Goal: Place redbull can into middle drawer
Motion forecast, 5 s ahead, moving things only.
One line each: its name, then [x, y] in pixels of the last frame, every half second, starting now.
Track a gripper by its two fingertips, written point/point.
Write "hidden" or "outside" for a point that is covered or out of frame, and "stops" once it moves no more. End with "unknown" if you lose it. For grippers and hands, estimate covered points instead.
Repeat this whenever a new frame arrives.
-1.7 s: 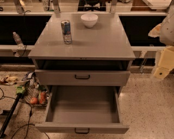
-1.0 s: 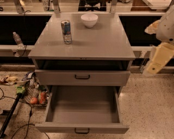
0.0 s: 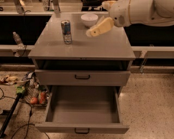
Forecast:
blue and silver Red Bull can: [66, 32] [66, 32] [66, 32] [66, 32] [66, 32] [66, 32] [66, 32] [67, 32] [73, 32] [78, 42] [79, 57]
robot gripper with yellow fingers: [88, 34]/[102, 4] [69, 29]/[87, 3] [66, 27]/[86, 7] [63, 35]/[83, 16] [60, 38]/[80, 20] [58, 37]/[74, 23] [59, 34]/[68, 25] [61, 33]/[68, 26] [66, 32]/[74, 26] [69, 41]/[79, 35] [69, 56]/[81, 50]

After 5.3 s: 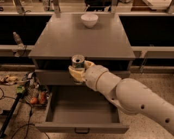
blue and silver Red Bull can: [78, 69] [77, 74] [78, 76] [87, 77] [94, 81] [98, 93] [99, 98] [96, 101] [93, 104] [93, 106] [94, 108]
robot gripper with yellow fingers: [69, 68]/[82, 62] [68, 73]/[80, 66] [70, 75]/[81, 69] [80, 77]/[89, 70] [88, 81]/[97, 73] [92, 95]/[100, 85] [93, 99]/[101, 89] [91, 103]/[97, 93] [88, 106]/[94, 97] [88, 108]/[94, 100] [89, 109]/[95, 101]

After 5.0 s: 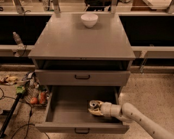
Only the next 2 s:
robot gripper with yellow fingers: [89, 109]/[95, 101] [90, 116]/[96, 97] [97, 115]/[103, 95] [106, 110]/[111, 96] [117, 102]/[118, 99]

